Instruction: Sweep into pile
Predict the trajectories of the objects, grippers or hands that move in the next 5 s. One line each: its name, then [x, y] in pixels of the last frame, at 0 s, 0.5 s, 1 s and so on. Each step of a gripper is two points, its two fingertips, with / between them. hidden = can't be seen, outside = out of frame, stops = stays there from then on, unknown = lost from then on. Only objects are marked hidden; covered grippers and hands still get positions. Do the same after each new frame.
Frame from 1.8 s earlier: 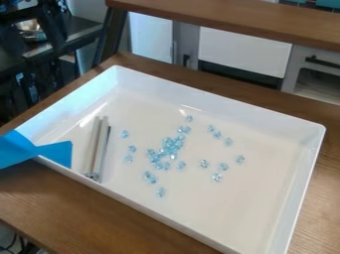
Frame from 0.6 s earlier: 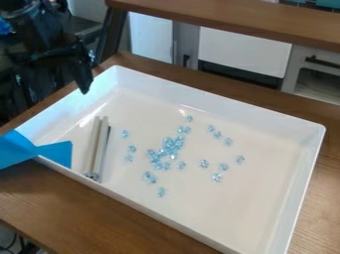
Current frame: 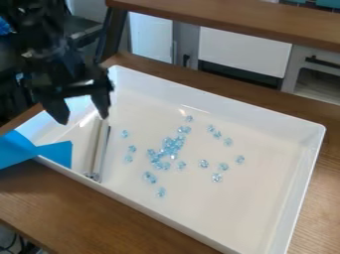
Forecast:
silver metal bar: [98, 148] [98, 148] [98, 148] [96, 149] [109, 152] [143, 151] [176, 150] [208, 148] [235, 146] [230, 126] [203, 96]
blue beads: [175, 152] [175, 152] [175, 152] [175, 152] [175, 152] [190, 152] [206, 153] [223, 152] [246, 149] [256, 147] [256, 146]
black robot gripper: [64, 124]/[105, 118] [77, 140]/[117, 135] [79, 150]/[119, 146] [84, 155]/[110, 155] [99, 156]/[121, 156] [132, 155]/[154, 154] [165, 154]/[186, 151] [197, 152]/[217, 149] [224, 149]/[244, 145] [220, 131]/[239, 127] [194, 103]/[213, 99]

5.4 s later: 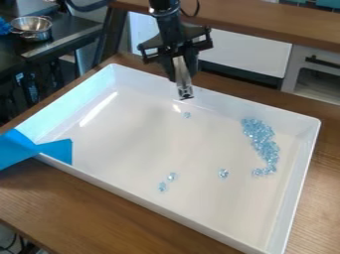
silver metal bar: [181, 72] [150, 109] [130, 138] [147, 155] [168, 160] [193, 160] [229, 154] [259, 148] [274, 148] [225, 130] [176, 113]
blue beads: [256, 145] [256, 145] [256, 145] [256, 145] [257, 145] [258, 145] [261, 145] [272, 146] [279, 144] stops
black robot gripper: [173, 81]/[192, 76] [141, 116]/[162, 114] [120, 145]/[142, 143] [136, 160]/[158, 158] [156, 164]/[178, 161] [182, 163]/[202, 159] [218, 157]/[238, 152] [245, 150]/[265, 144] [260, 152]/[282, 145] [214, 134]/[234, 131] [167, 117]/[186, 116]

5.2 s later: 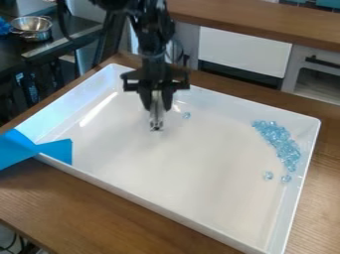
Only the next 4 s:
silver metal bar: [157, 106] [170, 114] [184, 123] [222, 140] [248, 151] [231, 144] [156, 118] [95, 127] [81, 136]
black robot gripper: [148, 110]/[167, 111] [161, 119]/[180, 120] [174, 127]/[193, 129] [211, 144]/[232, 146] [237, 155]/[259, 155] [220, 148]/[242, 146] [145, 124]/[167, 124] [85, 135]/[107, 134] [65, 144]/[92, 144]

